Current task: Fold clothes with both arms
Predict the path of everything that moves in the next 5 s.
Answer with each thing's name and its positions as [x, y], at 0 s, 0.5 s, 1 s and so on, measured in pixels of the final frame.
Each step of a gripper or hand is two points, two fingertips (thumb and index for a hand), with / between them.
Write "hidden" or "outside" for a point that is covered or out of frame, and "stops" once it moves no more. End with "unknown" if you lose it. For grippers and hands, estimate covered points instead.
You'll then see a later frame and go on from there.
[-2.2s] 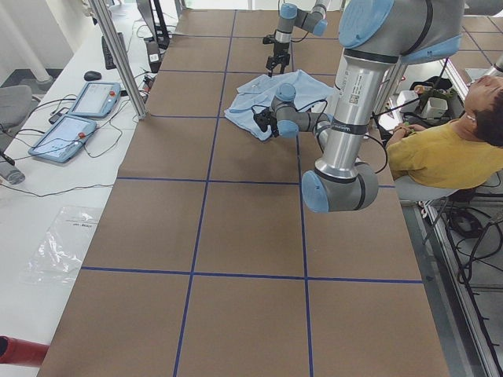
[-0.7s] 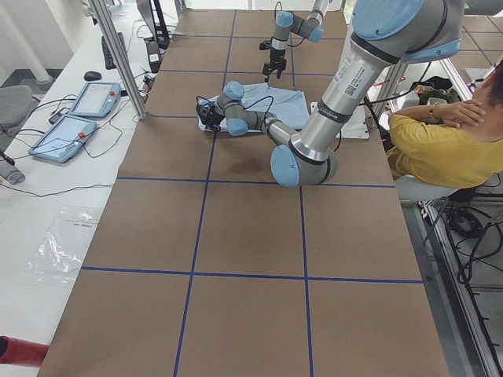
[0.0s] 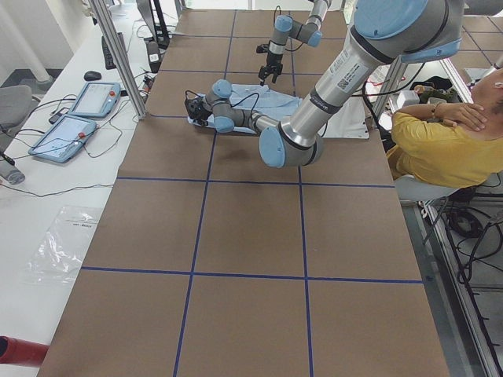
seated person's hand: [479, 106]/[487, 118] [481, 126]/[494, 139] [477, 117]/[488, 121] [472, 105]/[481, 98] outside outside outside [404, 131]/[410, 126] stops
robot's left gripper: [193, 123]/[193, 122] [192, 134]/[189, 121] stops
robot's right gripper: [261, 91]/[271, 88] [276, 104]/[281, 96] [287, 107]/[286, 96] [288, 100]/[284, 87] [288, 87]/[286, 75] [288, 98]/[295, 89] [286, 100]/[298, 96] [289, 102]/[302, 99] [290, 103]/[303, 100] [290, 103]/[301, 101] [295, 103]/[296, 103]

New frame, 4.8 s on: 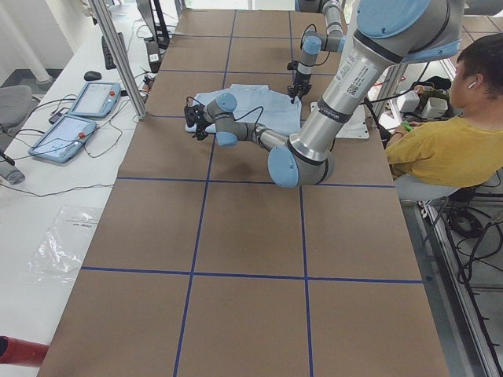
light blue shirt: [244, 111] [244, 111] [244, 111] [244, 111] [244, 111] [244, 111] [244, 110] [243, 110] [240, 110] [233, 109] [228, 109]
robot's left gripper: [194, 136]/[190, 118] [201, 133]/[197, 115] [239, 134]/[233, 116] [282, 137]/[274, 121] [301, 136]/[292, 121] [303, 136]/[294, 123] [301, 133]/[295, 124] [297, 128]/[297, 128] [294, 114]/[294, 114] [264, 102]/[264, 102] [224, 107]/[224, 107]
robot's right gripper: [292, 104]/[298, 103] [295, 103]/[296, 103] [295, 103]/[295, 103] [295, 102]/[295, 102] [295, 101]/[296, 101] [296, 102]/[296, 101] [296, 101]/[296, 101] [296, 101]/[296, 101] [291, 94]/[291, 94] [268, 83]/[268, 83] [237, 83]/[237, 83]

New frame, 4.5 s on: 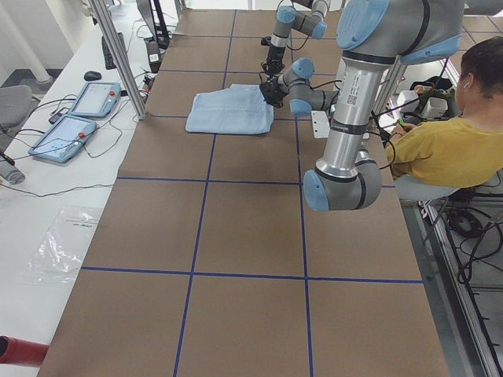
light blue shirt: [233, 109] [228, 109] [223, 109] [219, 108] stops
seated person's hand: [404, 130]/[409, 125] [405, 130]/[410, 125] [405, 130]/[410, 125] [404, 129]/[409, 124] [402, 128]/[407, 123] outside outside outside outside outside [397, 126]/[400, 120]
robot's left gripper: [265, 102]/[265, 102] [224, 106]/[224, 106] [205, 112]/[205, 112] [193, 116]/[193, 116] [188, 125]/[183, 111] [192, 135]/[190, 118] [187, 153]/[192, 135] [187, 183]/[199, 165] [178, 206]/[193, 185] [176, 227]/[192, 207] [178, 238]/[195, 218]
robot's right gripper: [269, 83]/[269, 83] [237, 83]/[237, 83] [215, 87]/[216, 87] [200, 92]/[200, 92] [185, 85]/[195, 82] [190, 73]/[201, 68] [204, 49]/[211, 43] [213, 33]/[217, 26] [217, 32]/[219, 25] [221, 24]/[222, 18] [229, 20]/[230, 14]

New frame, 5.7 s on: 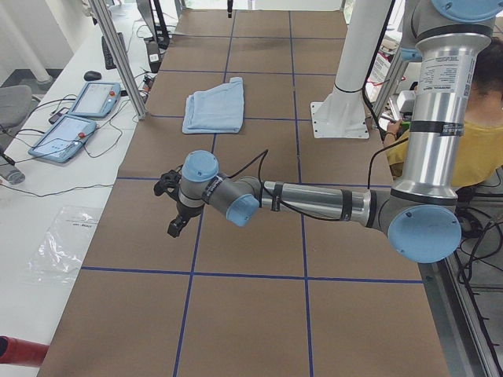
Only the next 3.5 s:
robot's left gripper: [177, 234]/[194, 214] [181, 235]/[197, 215] [197, 232]/[213, 210] [203, 228]/[219, 206] [202, 234]/[218, 212] [202, 254]/[215, 230] [202, 266]/[215, 239] [201, 269]/[214, 242]
robot's right gripper: [230, 20]/[231, 14] [232, 20]/[232, 14] [236, 20]/[236, 14] [236, 19]/[237, 13] [242, 16]/[243, 10] stops

